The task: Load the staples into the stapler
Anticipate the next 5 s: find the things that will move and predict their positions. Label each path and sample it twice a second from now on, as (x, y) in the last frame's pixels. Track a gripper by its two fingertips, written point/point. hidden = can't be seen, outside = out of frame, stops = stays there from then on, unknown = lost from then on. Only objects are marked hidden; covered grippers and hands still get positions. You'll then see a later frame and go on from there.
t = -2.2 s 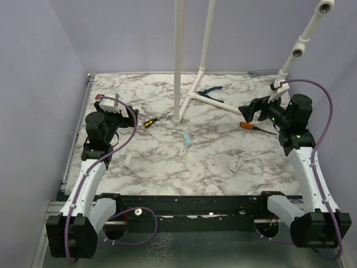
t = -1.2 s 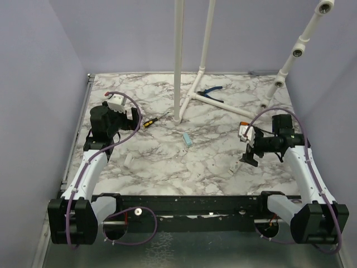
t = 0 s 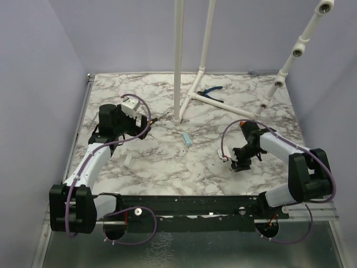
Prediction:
robot's left gripper: (135, 119)/(151, 127) (169, 141)/(176, 151) (193, 146)/(200, 155) (208, 158)/(214, 161) (216, 163)/(221, 164) (219, 163)/(223, 163) stops
robot's right gripper: (235, 170)/(232, 162) (225, 167)/(225, 159) (230, 168)/(232, 156) (233, 170)/(234, 161) (232, 168)/(233, 163) (231, 167)/(231, 162) (231, 167)/(231, 162) (231, 168)/(231, 163) (232, 169)/(233, 163) stops

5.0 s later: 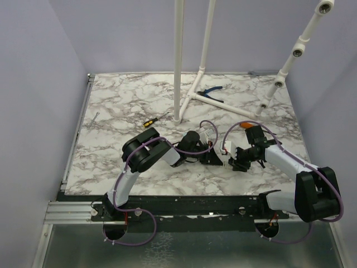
robot's left gripper: (222, 163)/(222, 163) (222, 163)/(222, 163) (222, 163)/(222, 163) (222, 163)/(222, 163) (222, 163)/(222, 163) (222, 161)/(224, 161) (227, 160)/(230, 160) (229, 163)/(229, 163) (228, 162)/(228, 162) (225, 162)/(225, 162) (223, 160)/(223, 160)

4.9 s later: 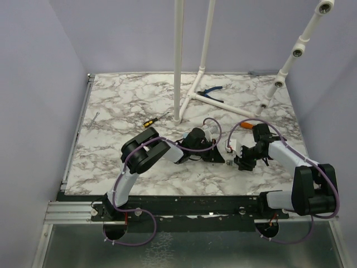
robot's left gripper: (223, 160)/(223, 160) (223, 160)/(223, 160) (223, 160)/(223, 160) (223, 160)/(223, 160) (222, 160)/(222, 160) (220, 157)/(227, 158) (202, 145)/(212, 152) (182, 131)/(195, 139) (180, 131)/(192, 135) (187, 136)/(191, 137) (186, 142)/(192, 148)
robot's right gripper: (240, 169)/(241, 162) (238, 170)/(239, 158) (237, 165)/(237, 159) (238, 165)/(238, 159) (239, 168)/(240, 158) (236, 165)/(239, 154) (229, 144)/(237, 131) (213, 142)/(220, 128) stops

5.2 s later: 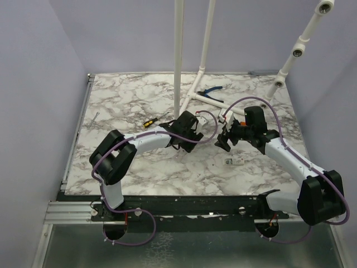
light blue stapler: hidden hidden (187, 140) (192, 142) (196, 143) (197, 143) (197, 143) (196, 141) (194, 139) (193, 140) (191, 140)
robot's left gripper: (185, 141)/(193, 148) (191, 137)/(197, 143) (192, 138)/(194, 140) (198, 137)/(199, 139) (203, 141)/(204, 144) (203, 140)/(204, 143) (196, 137)/(197, 140) (190, 135)/(190, 137) (187, 136)/(188, 139) (180, 130)/(183, 141) (139, 121)/(150, 132)
robot's right gripper: (215, 144)/(222, 129) (215, 144)/(222, 129) (214, 145)/(220, 130) (209, 150)/(211, 134) (204, 149)/(204, 137) (204, 147)/(203, 145) (203, 145)/(203, 143) (204, 141)/(204, 139) (204, 140)/(205, 138) (205, 141)/(206, 138) (197, 141)/(198, 139)

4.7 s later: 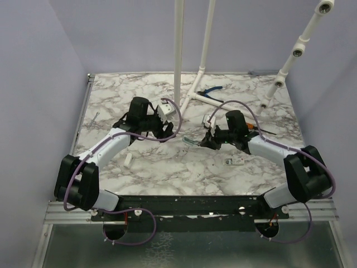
white stapler piece: (128, 161) (128, 161) (128, 161) (128, 161) (128, 160) (145, 156) (165, 151) (185, 146) (187, 144) (186, 143) (185, 141)
robot's left gripper: (169, 124)/(175, 135) (127, 131)/(139, 141) (121, 138)/(133, 148) (121, 145)/(133, 156) (125, 150)/(133, 157) (130, 156)/(133, 159) (156, 148)/(158, 151) (183, 144)/(184, 148) (189, 143)/(190, 147) (190, 145)/(190, 148) (185, 140)/(186, 143)
robot's right gripper: (201, 144)/(201, 141) (197, 140)/(197, 138) (200, 144)/(200, 142) (202, 147)/(203, 142) (204, 147)/(205, 141) (205, 145)/(206, 139) (197, 148)/(197, 136) (195, 154)/(193, 139) (191, 154)/(189, 142) (190, 151)/(189, 147) (197, 146)/(197, 141)

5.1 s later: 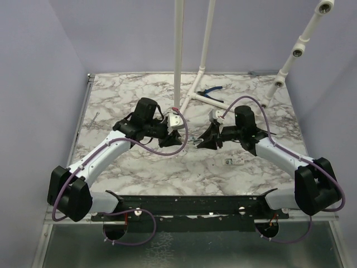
white stapler piece: (185, 141) (183, 143) (180, 146) (178, 151) (177, 152) (175, 154) stops
robot's left gripper: (181, 139)/(182, 142) (179, 141)/(179, 144) (175, 143)/(175, 146) (163, 148)/(163, 152) (160, 151)/(160, 154) (161, 146)/(160, 155) (161, 135)/(163, 149) (163, 133)/(166, 148) stops
robot's right gripper: (198, 144)/(198, 140) (197, 144)/(197, 140) (199, 148)/(200, 138) (201, 149)/(202, 137) (206, 155)/(207, 143) (211, 159)/(213, 147) (227, 161)/(229, 149) (229, 159)/(231, 154) (227, 162)/(229, 158) stops

